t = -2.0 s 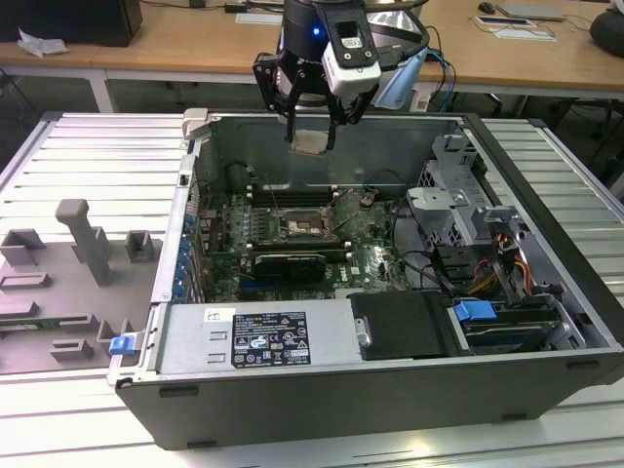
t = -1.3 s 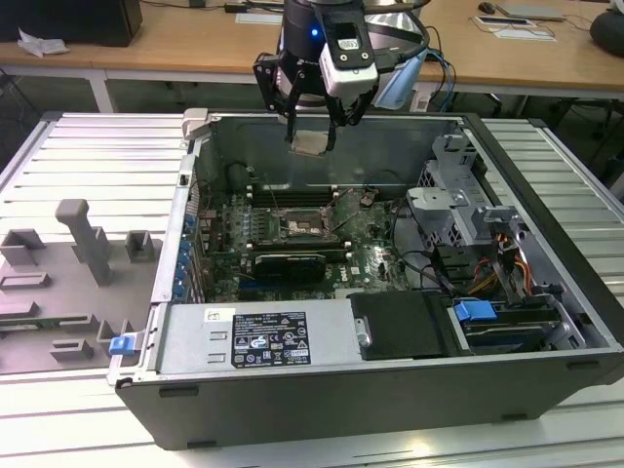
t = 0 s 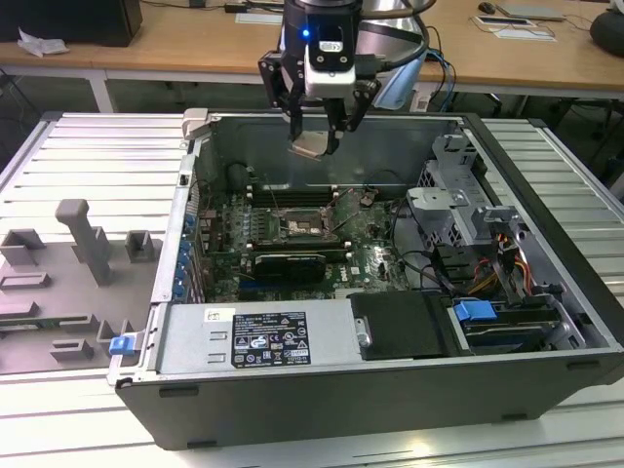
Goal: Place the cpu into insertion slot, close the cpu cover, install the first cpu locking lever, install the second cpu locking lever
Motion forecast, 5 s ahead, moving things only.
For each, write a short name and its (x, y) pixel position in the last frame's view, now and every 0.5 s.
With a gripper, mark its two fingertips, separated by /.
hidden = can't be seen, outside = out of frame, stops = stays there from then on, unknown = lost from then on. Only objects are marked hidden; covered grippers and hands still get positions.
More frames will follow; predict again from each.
gripper: (329, 153)/(298, 142) (329, 154)/(300, 142) (330, 155)/(302, 142) (330, 157)/(303, 142) (330, 158)/(305, 142) (330, 159)/(307, 142) (329, 160)/(308, 142) (329, 161)/(309, 142) stops

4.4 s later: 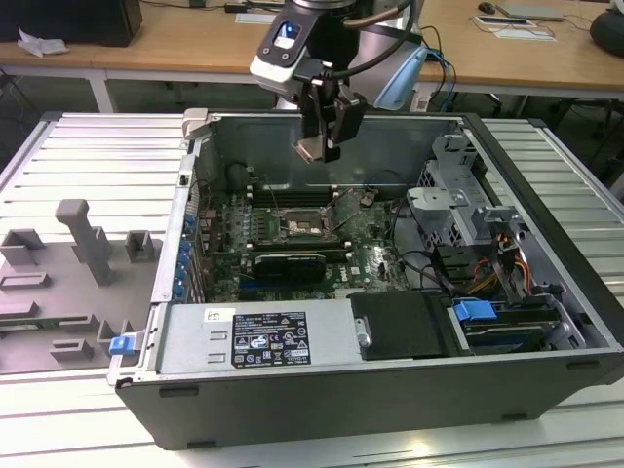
silver CPU chip: (316, 148) (316, 149) (317, 149) (317, 149) (318, 150) (319, 151) (319, 154) (318, 157) (316, 161) (315, 166) (314, 173)
gripper: (329, 162)/(312, 143) (328, 163)/(313, 143) (327, 164)/(314, 143) (327, 165)/(316, 144) (325, 166)/(317, 145) (324, 167)/(318, 146) (323, 168)/(319, 147) (322, 172)/(319, 151) (319, 178)/(316, 157) (318, 183)/(314, 162) (318, 189)/(313, 168)

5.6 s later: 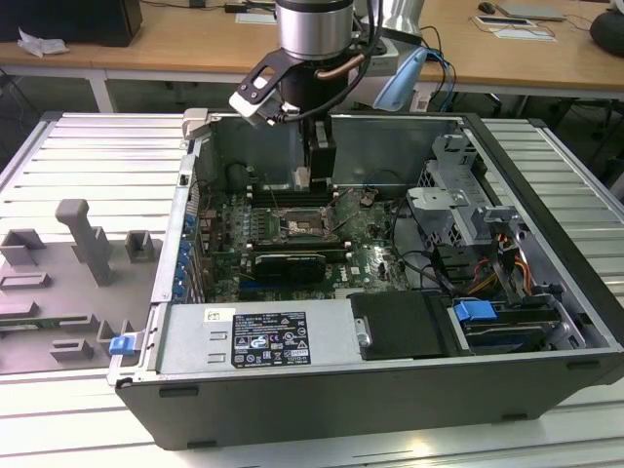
silver CPU chip: (313, 176) (312, 179) (312, 185) (311, 192) (309, 201) (309, 204) (309, 206) (309, 207) (309, 209) stops
gripper: (317, 193)/(312, 172) (317, 195)/(312, 174) (316, 202)/(311, 181) (314, 209)/(311, 188) (313, 217)/(310, 196) (313, 220)/(310, 199) (313, 221)/(310, 200) (313, 223)/(310, 202) (313, 224)/(309, 203) (312, 227)/(309, 206) (312, 230)/(308, 209)

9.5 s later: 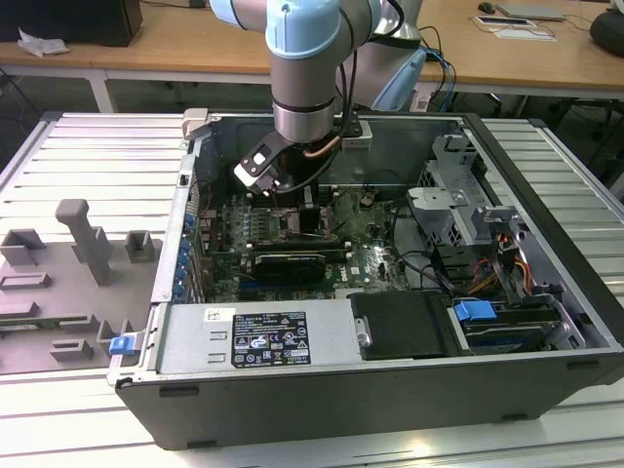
gripper: (307, 236)/(304, 215) (307, 236)/(304, 213) (308, 232)/(305, 208) (307, 226)/(305, 211) (306, 218)/(306, 218) (306, 217)/(306, 217) (307, 215)/(306, 214) (307, 212)/(307, 212) (307, 207)/(307, 207) (309, 205)/(309, 205) (315, 200)/(315, 200)

